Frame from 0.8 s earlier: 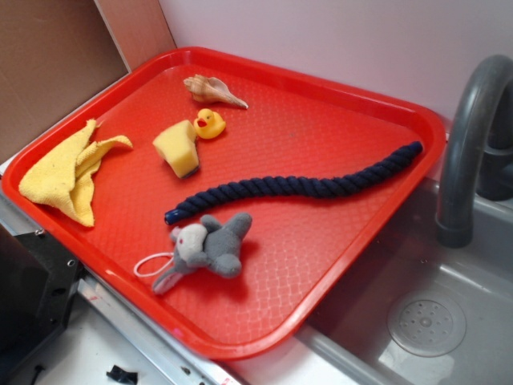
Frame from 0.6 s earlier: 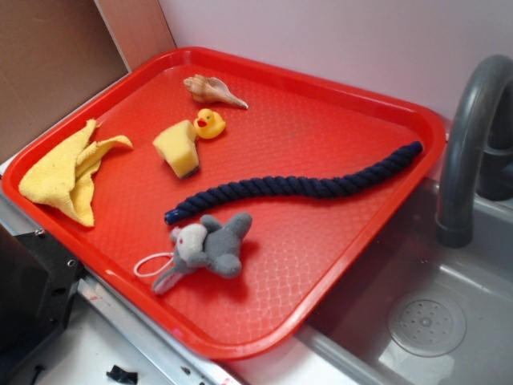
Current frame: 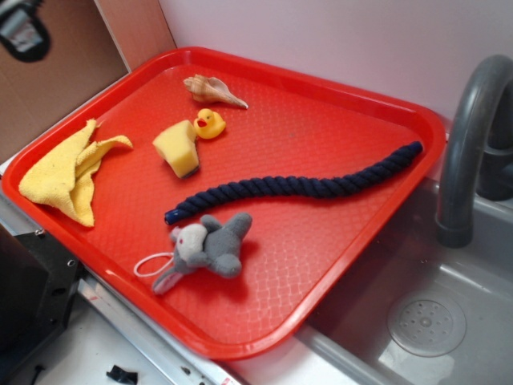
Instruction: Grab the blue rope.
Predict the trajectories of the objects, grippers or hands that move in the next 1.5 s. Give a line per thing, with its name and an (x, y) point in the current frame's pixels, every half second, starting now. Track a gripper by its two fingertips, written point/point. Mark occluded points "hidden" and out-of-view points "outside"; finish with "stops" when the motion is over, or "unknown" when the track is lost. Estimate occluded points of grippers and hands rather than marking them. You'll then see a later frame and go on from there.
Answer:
robot's right gripper: (18, 14)/(38, 43) (184, 60)/(187, 110) (289, 144)/(285, 195) (324, 179)/(316, 227)

